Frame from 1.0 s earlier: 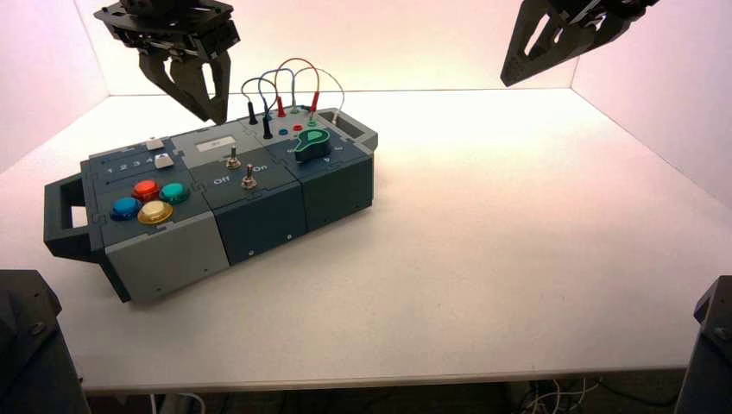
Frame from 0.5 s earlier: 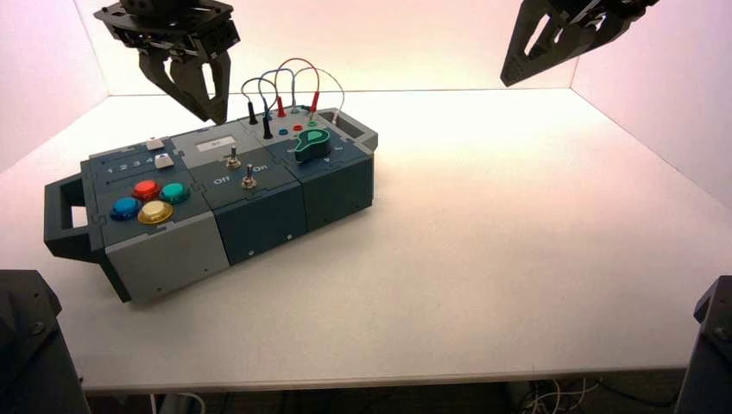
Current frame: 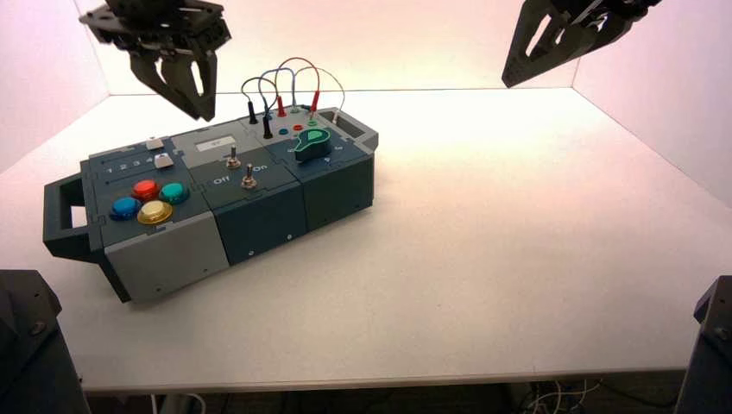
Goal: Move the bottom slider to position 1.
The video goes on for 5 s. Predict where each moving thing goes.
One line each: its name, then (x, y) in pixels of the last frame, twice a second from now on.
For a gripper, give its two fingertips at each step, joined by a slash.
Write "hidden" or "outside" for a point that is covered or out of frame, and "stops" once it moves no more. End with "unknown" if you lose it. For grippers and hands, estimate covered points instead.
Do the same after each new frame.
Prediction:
white slider knob: (164, 161) (164, 161) (164, 161) (164, 161) (159, 162) (136, 168) (117, 174) stops
robot's left gripper: (178, 103)/(212, 111) (229, 109)/(229, 109) (231, 119)/(232, 119) (192, 133)/(192, 133) (167, 154)/(167, 154) (142, 156)/(143, 156) (112, 164)/(112, 164) (100, 171)/(101, 171) (84, 112)/(84, 112) (114, 147)/(114, 147) (136, 166)/(136, 166)
robot's right gripper: (507, 74)/(560, 53) (505, 80)/(558, 59) (496, 87)/(547, 64) (492, 86)/(542, 62) (493, 82)/(543, 58) (493, 78)/(544, 54) (494, 76)/(545, 52) (495, 71)/(546, 48) stops

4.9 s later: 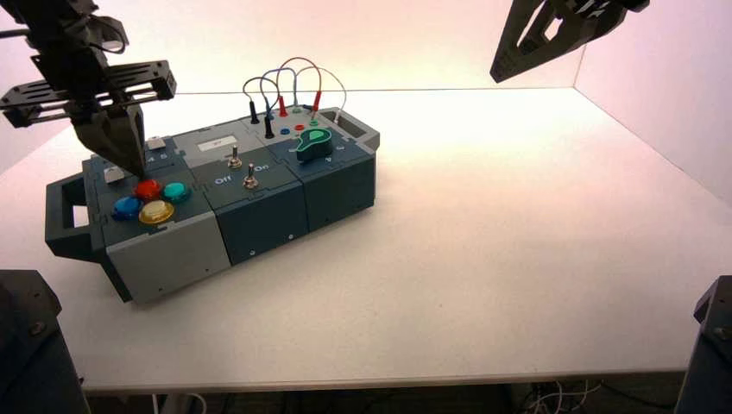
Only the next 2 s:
robot's left gripper: (133, 166)/(134, 166) (135, 166)/(136, 166) (118, 171)/(118, 171) (129, 146)/(129, 146) (125, 87)/(184, 73)

